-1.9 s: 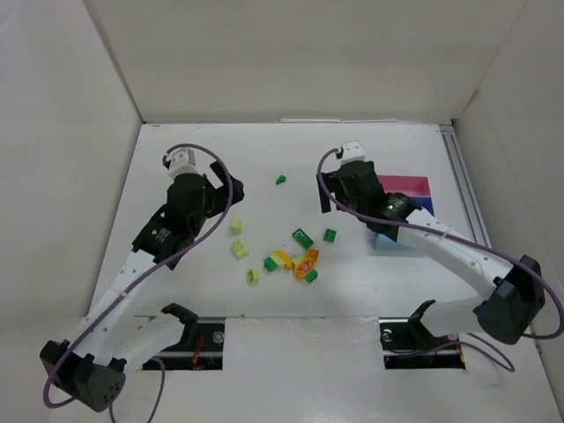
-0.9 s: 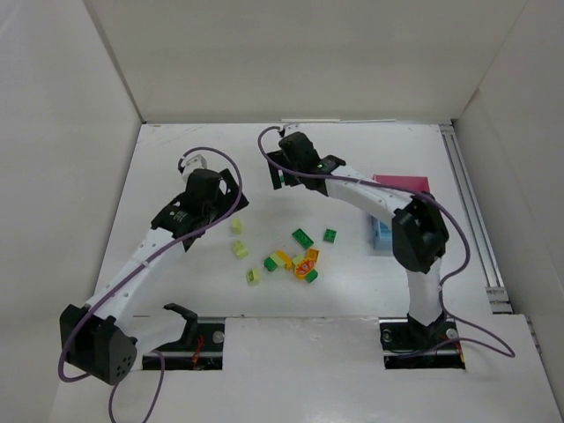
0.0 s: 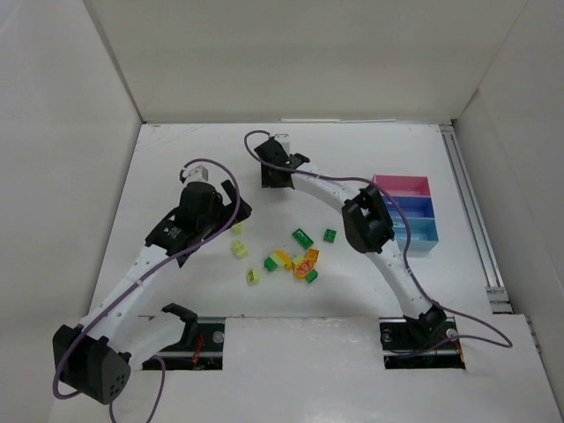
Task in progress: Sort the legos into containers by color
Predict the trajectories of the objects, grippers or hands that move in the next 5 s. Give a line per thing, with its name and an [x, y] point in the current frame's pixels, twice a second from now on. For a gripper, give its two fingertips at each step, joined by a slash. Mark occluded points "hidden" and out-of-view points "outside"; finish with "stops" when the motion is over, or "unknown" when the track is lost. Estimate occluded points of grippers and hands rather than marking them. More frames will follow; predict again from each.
robot's left gripper: [222, 222]/[250, 208] [223, 222]/[250, 208] [222, 222]/[250, 208] [223, 226]/[251, 212] [222, 225]/[250, 211] [223, 229]/[250, 215] [223, 236]/[249, 221] [225, 237]/[251, 221] [233, 238]/[260, 225] [241, 233]/[268, 222] [240, 231]/[267, 220]
robot's right gripper: [270, 183]/[284, 182] [279, 178]/[284, 178] [285, 176]/[286, 176] [310, 172]/[311, 172] [379, 167]/[381, 167] [397, 171]/[399, 171] [396, 180]/[399, 180] [385, 177]/[405, 181] [329, 218]/[349, 212] [321, 236]/[340, 232] [327, 235]/[337, 234]

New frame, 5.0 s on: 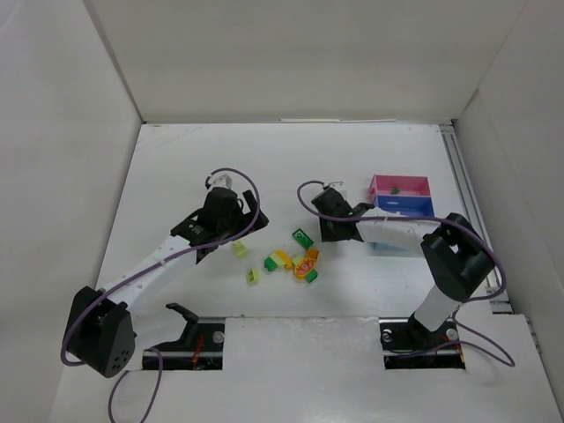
long dark green lego: [302, 238] [302, 238] [302, 238] [302, 238] [302, 238] [302, 238] [304, 237] [311, 231] [347, 199] [397, 184] [391, 187]
robot's left gripper: [240, 231]/[267, 220] [248, 235]/[276, 228] [261, 233]/[291, 228] [253, 240]/[282, 235] [254, 250]/[283, 246] [228, 242]/[255, 224] [212, 245]/[236, 223] [208, 243]/[233, 221] [220, 228]/[248, 210] [223, 210]/[251, 195] [220, 208]/[248, 193]
robot's right gripper: [327, 235]/[337, 233] [378, 188]/[389, 190] [388, 186]/[408, 189] [383, 176]/[407, 177] [333, 199]/[352, 188] [293, 240]/[306, 225] [294, 238]/[305, 227] [303, 228]/[310, 223] [345, 179]/[353, 177] [393, 168]/[402, 168] [390, 171]/[406, 171]

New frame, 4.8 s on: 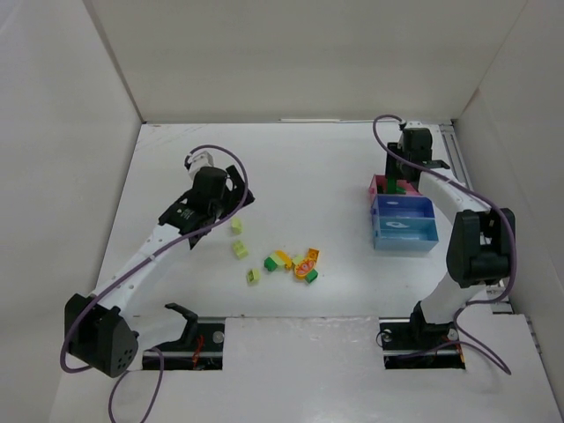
lime green lego: [236, 226] [236, 226] hidden hidden [240, 226] [265, 211] [285, 201] [285, 200] [283, 196] hidden hidden
robot's left gripper: [222, 208]/[250, 193] [220, 217]/[248, 202] [223, 235]/[244, 224] [226, 228]/[241, 221] [235, 227]/[240, 224] [261, 198]/[266, 197] [286, 199]/[289, 200] [285, 197]/[287, 199] [282, 197]/[287, 201] [254, 193]/[276, 191] [224, 207]/[252, 194]
robot's right gripper: [390, 171]/[404, 171] [390, 171]/[408, 171] [373, 176]/[391, 175] [374, 178]/[392, 177] [377, 183]/[395, 181] [332, 199]/[341, 183] [292, 215]/[295, 191] [278, 214]/[281, 189] [278, 206]/[281, 192] [308, 186]/[316, 176] [398, 197]/[410, 197]

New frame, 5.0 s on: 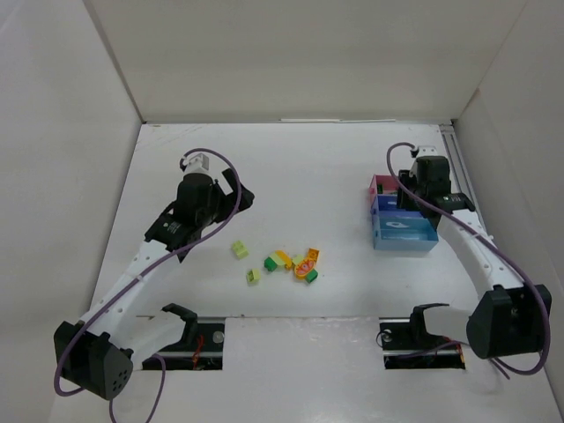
lime green lego: [240, 249] [240, 249] [240, 249] [240, 249] [245, 240] [251, 231] [258, 217] [271, 188] [272, 184] [268, 177] [269, 171]
robot's left gripper: [224, 207]/[252, 195] [227, 211]/[254, 199] [230, 216]/[257, 204] [227, 245]/[250, 230] [227, 259]/[248, 244] [236, 251]/[244, 246] [259, 205]/[265, 202] [267, 189]/[270, 185] [269, 186]/[272, 181] [264, 178]/[266, 173] [263, 185]/[271, 170]
robot's right gripper: [399, 199]/[411, 199] [398, 209]/[410, 209] [393, 209]/[411, 210] [394, 195]/[414, 195] [400, 193]/[421, 194] [403, 194]/[424, 195] [350, 201]/[367, 187] [291, 207]/[305, 183] [265, 192]/[279, 174] [261, 180]/[269, 169] [263, 177]/[267, 172]

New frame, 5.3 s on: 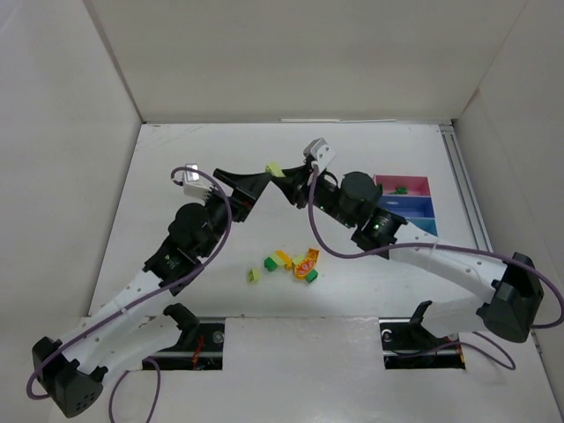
lime green lego: [275, 170] [324, 183] [371, 201] [407, 213] [412, 213] [412, 213] [412, 213] [412, 213] hidden hidden hidden
lime green lego: [253, 276] [253, 276] [253, 276] [253, 276] [253, 276] [253, 276] hidden hidden [272, 218] [301, 202] [308, 195]
robot's left gripper: [258, 190]/[269, 173] [248, 213]/[277, 200] [252, 225]/[282, 216] [249, 238]/[279, 230] [237, 278]/[265, 270] [239, 285]/[260, 279] [250, 279]/[260, 276] [252, 274]/[262, 272] [268, 225]/[277, 223] [303, 204]/[311, 205] [306, 201]/[313, 201]
robot's right gripper: [273, 175]/[278, 171] [381, 182]/[386, 181] [393, 201]/[398, 201] [392, 201]/[407, 201] [391, 194]/[407, 193] [392, 194]/[408, 194] [391, 196]/[407, 195] [392, 194]/[408, 193] [348, 200]/[361, 188] [299, 212]/[306, 188] [296, 208]/[303, 182]

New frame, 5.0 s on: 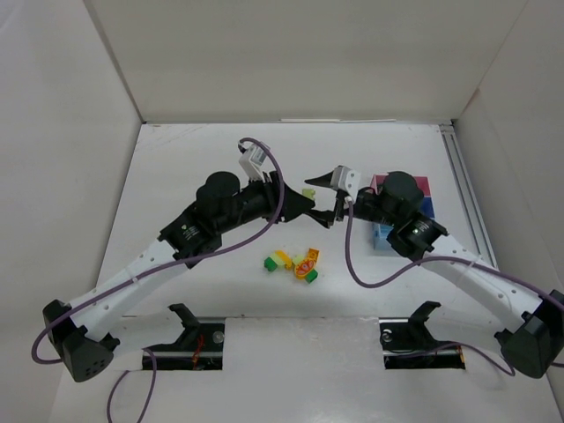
lime green lego: [308, 195] [308, 192] [309, 189] [307, 188] [305, 187] [306, 184] hidden hidden [400, 211] stops
robot's left gripper: [306, 200]/[312, 201] [305, 199]/[312, 200] [306, 195]/[312, 196] [305, 195]/[311, 196] [303, 194]/[310, 194] [298, 190]/[319, 195] [273, 195]/[301, 191] [252, 210]/[283, 201] [256, 220]/[287, 213] [252, 236]/[283, 228] [244, 251]/[274, 242]
robot's right gripper: [297, 208]/[303, 182] [297, 208]/[301, 185] [298, 202]/[302, 185] [301, 203]/[305, 184] [299, 200]/[303, 183] [300, 190]/[304, 178] [353, 170]/[362, 164] [399, 197]/[409, 198] [395, 199]/[415, 199] [353, 202]/[373, 198] [306, 243]/[327, 240]

